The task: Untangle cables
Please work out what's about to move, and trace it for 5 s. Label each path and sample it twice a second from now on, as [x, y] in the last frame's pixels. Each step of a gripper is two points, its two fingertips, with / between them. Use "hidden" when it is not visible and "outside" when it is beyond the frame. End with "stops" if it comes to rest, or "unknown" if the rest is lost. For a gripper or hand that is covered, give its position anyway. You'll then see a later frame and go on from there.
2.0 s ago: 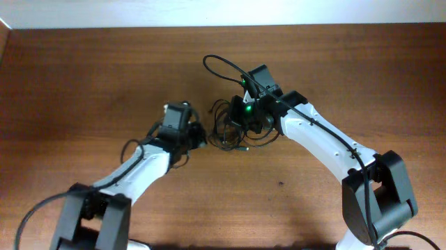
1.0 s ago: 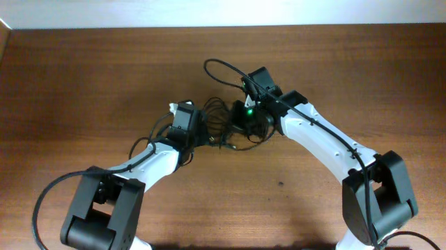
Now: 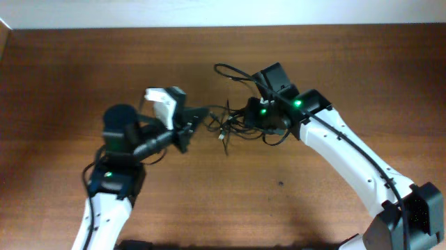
thick black cable: [233, 124] [228, 128] [221, 140] [214, 151] [210, 143] [195, 126] [191, 116] [231, 119] [216, 128] [200, 141] [205, 149]
thin black cable: [230, 125] [242, 131] [235, 139] [217, 156] [211, 146] [195, 128] [191, 117] [239, 122] [235, 131] [209, 139] [220, 144]
long coiled black cable: [237, 124] [243, 130] [234, 140] [215, 159] [211, 148] [194, 125] [189, 114] [241, 119] [236, 131] [208, 141] [218, 147]
robot's left gripper: [208, 110]/[208, 110] [160, 122]/[171, 115] [160, 136]/[162, 135] [172, 170]/[191, 153] [204, 177]/[204, 177] [188, 137]/[188, 137] [179, 114]/[179, 114] [209, 109]/[209, 109] [135, 128]/[135, 128] [169, 148]/[169, 148] [171, 148]/[171, 148]
robot's right gripper: [248, 118]/[257, 121] [243, 117]/[243, 117] [230, 130]/[234, 127] [257, 139]/[285, 139] [259, 140]/[287, 139] [220, 148]/[240, 153] [245, 135]/[258, 137] [275, 121]/[293, 130] [306, 124]/[320, 130] [204, 150]/[214, 144] [205, 157]/[206, 157]

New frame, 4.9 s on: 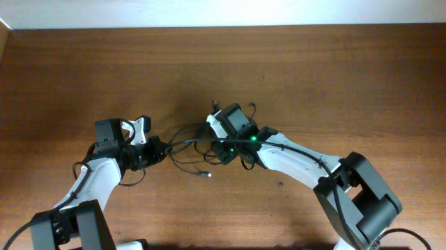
thick black cable: [203, 146] [210, 157] [193, 143] [195, 137] [212, 149] [297, 146] [306, 148] [311, 156] [320, 154] [326, 151] [328, 153]
thin black cable: [220, 140] [222, 153] [192, 135] [179, 128] [182, 144] [220, 141] [237, 138] [234, 132] [230, 134] [213, 141] [213, 147]
long coiled black cable: [217, 144] [219, 154] [188, 141] [180, 132] [183, 148] [220, 142] [230, 142] [225, 138] [224, 135] [209, 142] [206, 151]
robot's left gripper: [171, 148]/[171, 148] [192, 135]/[203, 138] [176, 132]/[176, 132] [168, 117]/[168, 117] [151, 142]/[151, 142] [147, 91]/[147, 91] [202, 133]/[227, 125] [242, 127]/[242, 127] [236, 127]/[236, 127] [214, 137]/[214, 137] [218, 146]/[218, 146]
robot's right gripper: [213, 147]/[221, 141] [192, 134]/[192, 134] [302, 103]/[302, 103] [209, 155]/[225, 142] [257, 123]/[258, 123] [405, 133]/[405, 133] [361, 118]/[398, 137] [307, 145]/[336, 156] [249, 133]/[260, 151] [240, 122]/[253, 135] [246, 117]/[253, 128]

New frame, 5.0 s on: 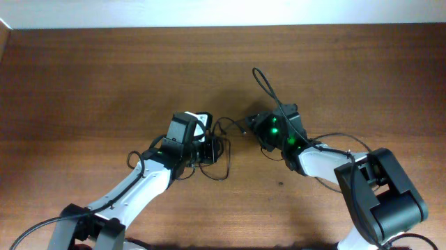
thick black cable: [328, 153] [309, 156] [312, 157] [332, 171] [327, 160] [308, 122] [310, 132] [300, 137] [339, 146] [390, 156] [431, 164]
thin black cable: [213, 147] [155, 142] [160, 146] [160, 147] [161, 147] [167, 152] [176, 156] stops
long coiled black cable: [206, 151] [159, 149] [163, 153] [163, 153] [164, 155] [168, 161] [174, 165] stops
robot's left gripper: [218, 146]/[218, 146] [160, 136]/[163, 134] [175, 141]/[175, 141] [176, 145]/[176, 145] [176, 145]/[176, 145] [186, 158]/[186, 158] [178, 164]/[208, 156] stops
robot's right gripper: [246, 117]/[253, 128] [302, 123]/[311, 131] [288, 133]/[293, 132] [332, 155]/[335, 157] [320, 141]/[336, 161] [299, 83]/[299, 83] [295, 127]/[296, 127] [284, 135]/[285, 135] outside [436, 154]/[436, 154] [435, 109]/outside

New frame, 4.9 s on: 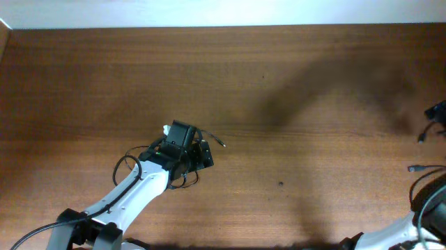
thick black cable: [431, 164] [431, 167] [431, 168] [435, 147] [438, 144] stops
thin black cable: [176, 156] [176, 156] [176, 156] [176, 156] [177, 156] [181, 155] [193, 150] [201, 147] [200, 146] [194, 144] [177, 145]
long coiled black cable: [174, 165] [174, 165] [174, 165] [174, 165] [176, 165] [181, 165] [196, 159] [206, 154] [206, 153] [202, 156] [190, 178]
robot's left gripper: [179, 163]/[209, 155] [179, 163]/[209, 155] [179, 163]/[209, 155] [179, 163]/[209, 155] [179, 163]/[209, 155] [193, 164]/[218, 149] [213, 146]/[236, 135] [184, 150]/[196, 137] [207, 138]/[208, 125] [191, 119]/[191, 119] [161, 90]/[161, 90]
robot's right gripper: [430, 123]/outside outside [423, 225]/[423, 225] [417, 166]/[417, 166] [326, 151]/[326, 151] [287, 165]/[288, 166] [283, 156]/[305, 165] [277, 147]/[304, 158] [278, 151]/[308, 162] [252, 138]/[275, 147] [206, 150]/[226, 146]

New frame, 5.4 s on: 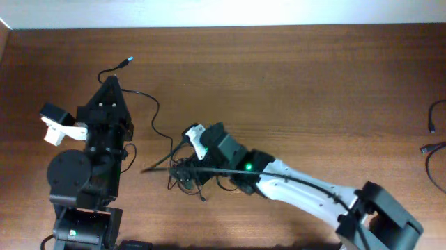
thin black cable: [153, 125] [169, 133] [185, 137] [210, 138] [224, 140] [233, 139] [199, 143] [190, 146] [190, 145] [189, 144] [203, 140]
long coiled black cable: [190, 175] [251, 152] [299, 135] [309, 136] [309, 138] [306, 133] stops
robot's left gripper: [114, 78]/[114, 78] [38, 119]/[38, 119] [28, 118]/[28, 118] [231, 107]/[231, 107] [210, 112]/[210, 112] [210, 113]/[210, 113] [174, 135]/[186, 113] [84, 143]/[91, 109] [79, 148]/[88, 113] stops
robot's right gripper: [171, 172]/[193, 155] [284, 131]/[297, 132] [321, 136]/[341, 144] [299, 141]/[326, 150] [277, 129]/[290, 122] [303, 107]/[303, 107] [230, 114]/[230, 114] [181, 145]/[198, 129] [258, 140]/[290, 146] [205, 132]/[206, 132] [175, 140]/[190, 132]

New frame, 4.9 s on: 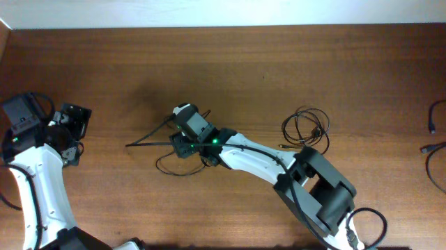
thin black cable: [188, 144] [262, 121] [336, 99] [379, 84] [376, 83] [379, 82] [383, 82] [383, 86] [386, 87] [389, 87] [392, 87]
long coiled black cable: [306, 131] [306, 131] [306, 131] [306, 131] [306, 131] [306, 131] [306, 131] [307, 127] [312, 108] [317, 89] [321, 74]
robot's right gripper: [172, 141]/[188, 132] [210, 67]/[210, 67] [404, 56]/[424, 58] [422, 52]/outside [382, 67]/[398, 92] [405, 58]/[421, 83] [428, 56]/[441, 92] [371, 70]/[373, 102] [379, 95]/[410, 118] [305, 143]/[318, 151] [330, 78]/[330, 79]

